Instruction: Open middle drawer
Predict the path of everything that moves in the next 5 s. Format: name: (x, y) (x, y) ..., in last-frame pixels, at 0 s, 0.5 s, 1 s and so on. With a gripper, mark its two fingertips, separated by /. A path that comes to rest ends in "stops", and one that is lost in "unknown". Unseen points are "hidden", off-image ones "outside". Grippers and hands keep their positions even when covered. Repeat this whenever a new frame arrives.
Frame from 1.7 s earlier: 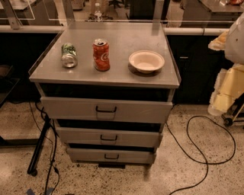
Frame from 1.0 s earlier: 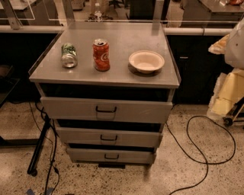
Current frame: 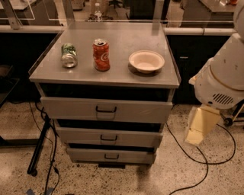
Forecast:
robot gripper with yellow fingers: (191, 142)/(190, 81) (176, 161)/(178, 100) (170, 168)/(173, 108) (159, 173)/(165, 120) (152, 175)/(159, 126) (147, 175)/(156, 129) (142, 176)/(152, 133) (138, 173)/(150, 133) (133, 170)/(145, 134) (128, 166)/(141, 133) (127, 166)/(140, 134)

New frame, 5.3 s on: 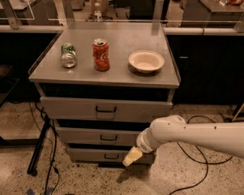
gray drawer with black handle: (109, 128) (109, 128) (109, 128) (109, 128) (109, 128) (109, 128) (109, 128) (109, 129) (109, 129) (109, 133) (108, 135)
robot gripper with yellow fingers: (125, 164)/(137, 135) (125, 159)/(137, 134) (125, 156)/(138, 132) (126, 155)/(138, 131) (127, 160)/(138, 134) (127, 155)/(138, 131) (126, 156)/(138, 131) (126, 159)/(138, 133) (125, 161)/(138, 134) (127, 167)/(139, 139) (130, 174)/(141, 143)

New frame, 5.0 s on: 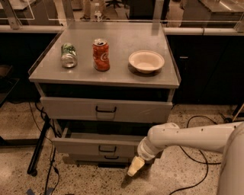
gray drawer with black handle: (108, 135) (108, 135) (108, 135) (108, 135) (108, 135) (108, 136) (108, 139) (107, 146) (107, 149) stops
robot gripper with yellow fingers: (130, 174)/(141, 143) (130, 173)/(141, 142) (129, 169)/(140, 140) (129, 170)/(140, 140) (128, 171)/(139, 140) (129, 174)/(140, 142) (133, 182)/(143, 148) (142, 192)/(153, 159) (143, 193)/(154, 162) (140, 193)/(151, 161) (135, 193)/(146, 160)

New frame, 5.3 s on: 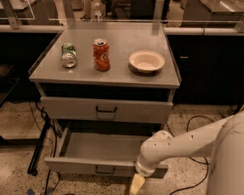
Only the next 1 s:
robot gripper with yellow fingers: (132, 193)/(142, 160) (136, 193)/(144, 164) (140, 193)/(147, 168)

